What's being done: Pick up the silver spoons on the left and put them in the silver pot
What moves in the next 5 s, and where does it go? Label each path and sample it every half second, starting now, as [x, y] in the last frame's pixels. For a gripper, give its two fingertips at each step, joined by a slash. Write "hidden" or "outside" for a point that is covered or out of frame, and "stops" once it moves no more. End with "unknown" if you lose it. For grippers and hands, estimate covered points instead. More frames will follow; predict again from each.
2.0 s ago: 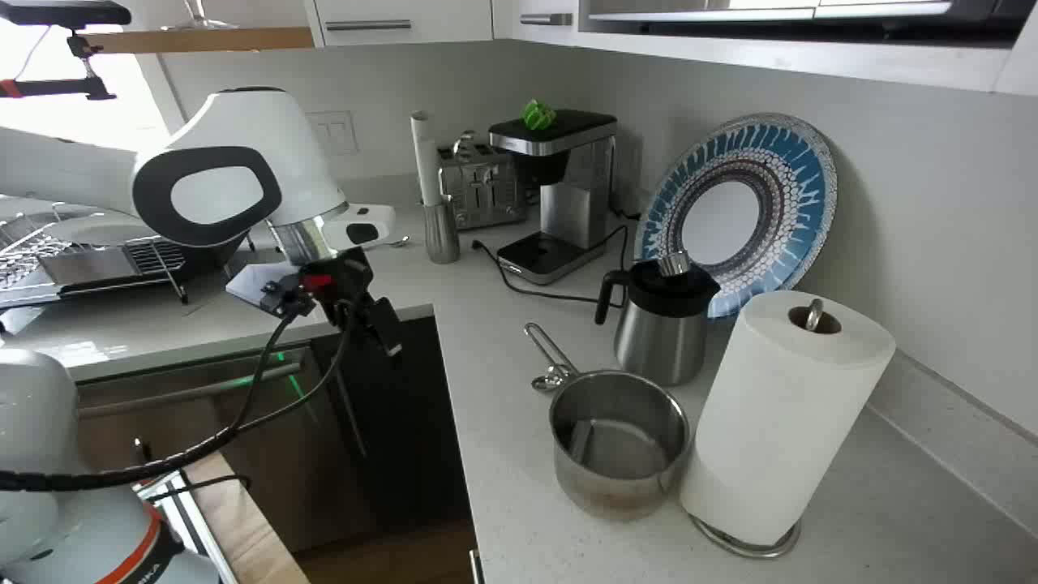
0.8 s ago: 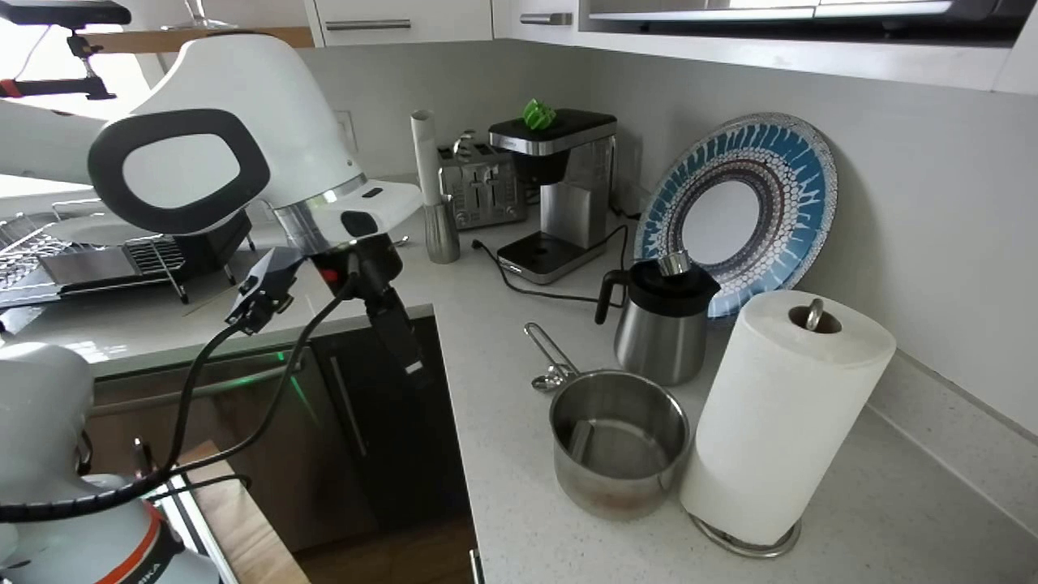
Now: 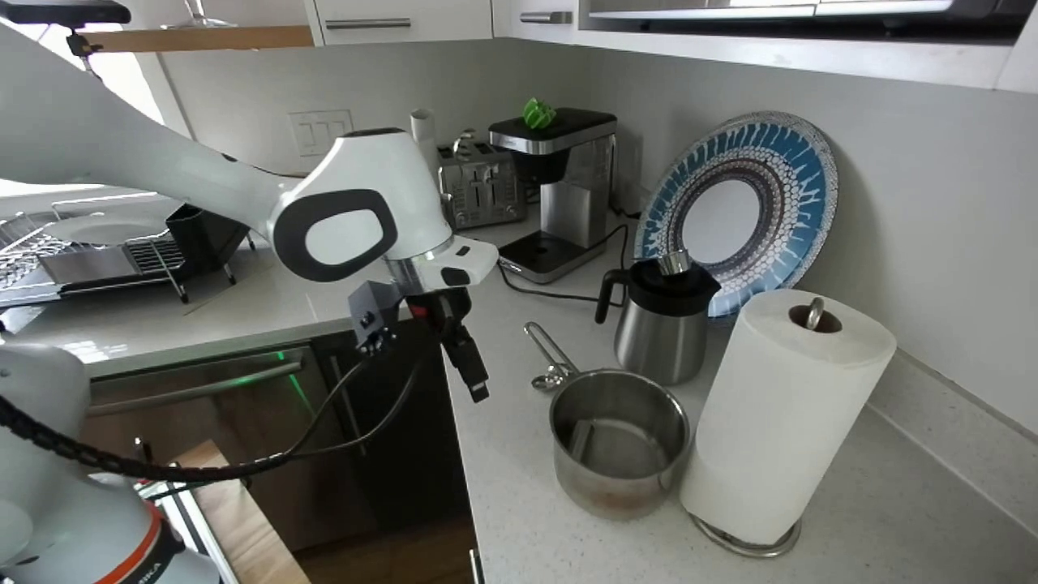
gripper: [481, 397]/[461, 367] [500, 387]/[480, 355] [524, 375]/[503, 341] [564, 374]/[539, 339] [576, 385]/[551, 350] [559, 384]/[537, 351] [549, 401]/[534, 371] [552, 404]/[546, 388] [552, 377]/[548, 370] [517, 311]/[514, 308] [538, 367]/[521, 352]

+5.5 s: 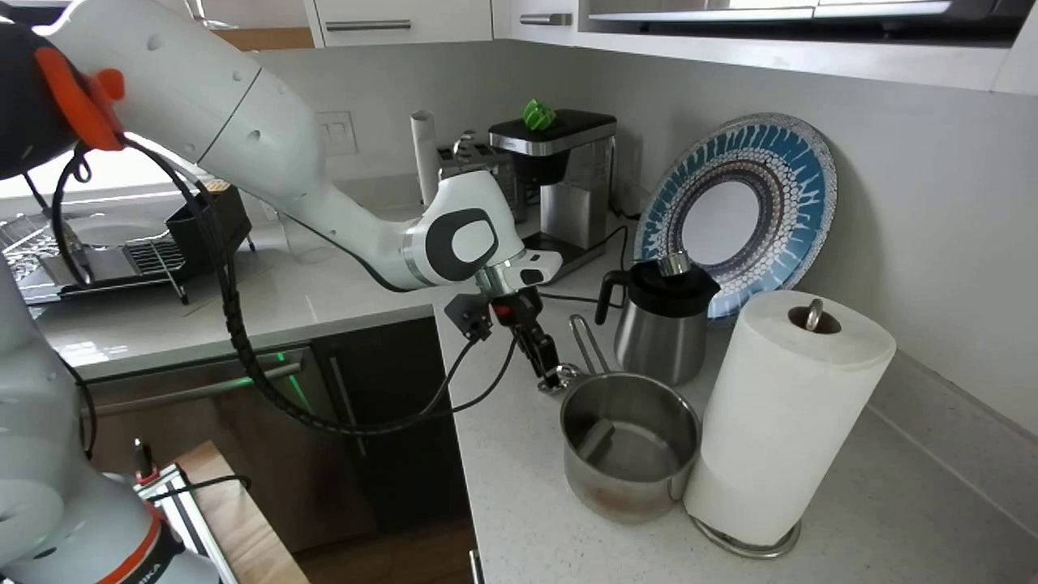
silver measuring spoons: [571, 380] [571, 380] [577, 371] [558, 320] [540, 258] [561, 225] [567, 224] [570, 234] [571, 257] [590, 281] [613, 306]
gripper: [555, 384]/[543, 374] [551, 388]/[546, 384] [552, 380]/[551, 379] [524, 309]/[522, 307] [506, 253]/[504, 252] [530, 228]/[529, 227] [556, 226]/[555, 225] [526, 234]/[525, 233] [534, 258]/[533, 257] [540, 303]/[539, 301] [555, 323]/[554, 321]

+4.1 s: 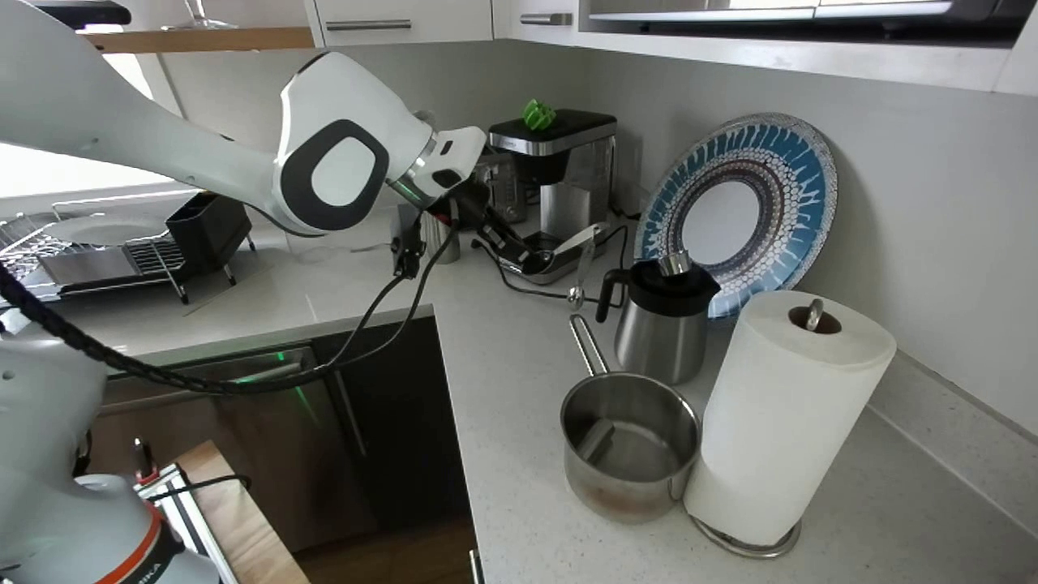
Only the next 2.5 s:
silver measuring spoons: [571, 260] [593, 285] [616, 310] [614, 335] [597, 360] [580, 386]
gripper: [535, 265]/[534, 264] [541, 307]/[541, 305] [559, 322]/[559, 320] [580, 312]/[579, 310] [557, 332]/[557, 330] [533, 363]/[533, 361]

